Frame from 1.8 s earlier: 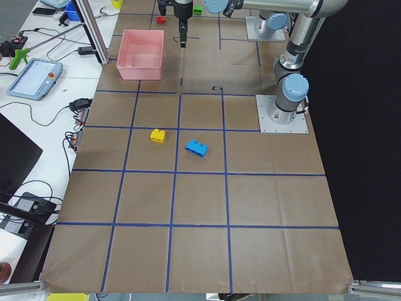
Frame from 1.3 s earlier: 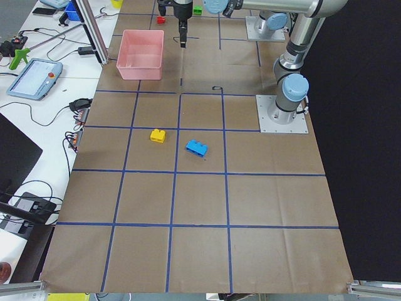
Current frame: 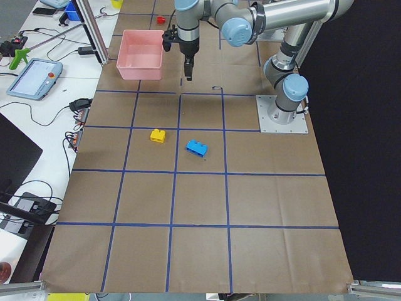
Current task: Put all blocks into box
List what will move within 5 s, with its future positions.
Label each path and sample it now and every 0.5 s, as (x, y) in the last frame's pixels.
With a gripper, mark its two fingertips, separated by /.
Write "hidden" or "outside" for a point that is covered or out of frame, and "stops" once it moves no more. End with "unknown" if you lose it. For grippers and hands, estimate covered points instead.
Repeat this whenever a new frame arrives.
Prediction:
blue block: (197, 148) (197, 148) (197, 148) (197, 148) (197, 148) (197, 148) (197, 148) (197, 148) (197, 148) (193, 149) (185, 146)
robot's left gripper: (189, 80)/(191, 65) (194, 103)/(203, 87) (192, 119)/(203, 105) (187, 135)/(198, 122) (184, 145)/(193, 132) (188, 150)/(196, 137) (190, 151)/(198, 138) (192, 153)/(199, 139) (193, 152)/(199, 143) (192, 153)/(197, 144) (180, 151)/(187, 141)
robot's right gripper: outside outside outside outside outside (194, 3)/outside (196, 9)/(196, 2) (196, 12)/(197, 5) (198, 13)/(199, 7) (198, 13)/(199, 9) (196, 6)/(196, 1)

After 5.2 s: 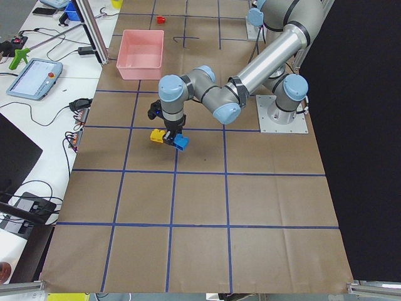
blue block: (177, 140) (161, 105) (145, 69) (144, 63) (143, 57) (143, 55) (142, 60) (141, 64) hidden hidden (141, 65)
green block: hidden hidden hidden hidden hidden (167, 4) hidden hidden hidden hidden (142, 55)
robot's left gripper: (173, 144)/(179, 134) (153, 112)/(159, 102) (143, 73)/(145, 64) (140, 50)/(139, 42) (143, 56)/(141, 48) (142, 57)/(139, 47) (137, 50)/(134, 37) (133, 58)/(132, 44) (136, 80)/(139, 66) (155, 109)/(160, 93) (160, 126)/(166, 110)
robot's right gripper: outside outside outside (173, 4)/(173, 0) (171, 7)/(171, 3) (166, 7)/(166, 3) (160, 12)/(161, 8) (149, 21)/(149, 17) (140, 30)/(140, 26) (137, 33)/(137, 29) (140, 31)/(141, 25)

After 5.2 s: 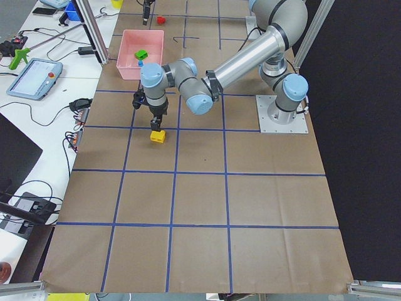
yellow block: (158, 135) (158, 135) (158, 135) (158, 135) (158, 135) (150, 118) (142, 99) (133, 81) (136, 58) stops
robot's left gripper: (159, 130)/(165, 115) (157, 139)/(162, 124) (157, 142)/(162, 127) (158, 141)/(163, 127) (159, 140)/(162, 131) (152, 138)/(156, 129) (142, 123)/(147, 113) (134, 86)/(138, 77) (139, 59)/(139, 50) stops
robot's right gripper: (146, 26)/(146, 20) (160, 11)/(160, 4) (164, 3)/outside (159, 10)/(159, 2) (158, 20)/(157, 12) (160, 24)/(160, 18) (161, 23)/(161, 20) (159, 17)/(159, 14) (160, 7)/(159, 4) outside (169, 5)/(169, 1)

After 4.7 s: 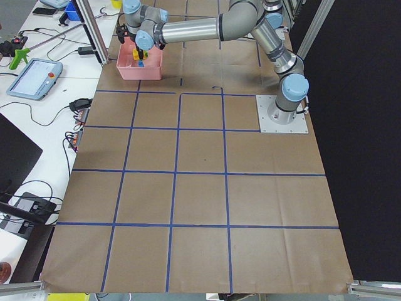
yellow block: (140, 55) (136, 57) (132, 59) stops
red block: hidden hidden hidden hidden hidden (155, 40) (153, 46) (150, 53) (148, 57) stops
robot's left gripper: (142, 58)/(140, 50) (140, 57)/(137, 45) (139, 53)/(137, 40) (149, 61)/(151, 48) (165, 57)/(168, 45) (172, 53)/(175, 40) (175, 51)/(178, 39) stops
robot's right gripper: outside (170, 9)/(170, 5) (171, 14)/(172, 11) (166, 22)/(167, 18) (157, 39)/(158, 36) (154, 43)/(155, 39) (157, 40)/(158, 31) (157, 35)/(157, 26) (149, 29)/(150, 20) (159, 18)/(160, 9) outside

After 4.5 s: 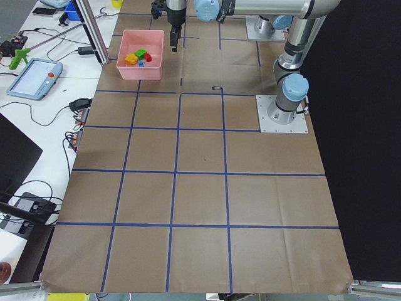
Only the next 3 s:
robot's right gripper: (161, 17)/(161, 7) outside outside outside outside stops

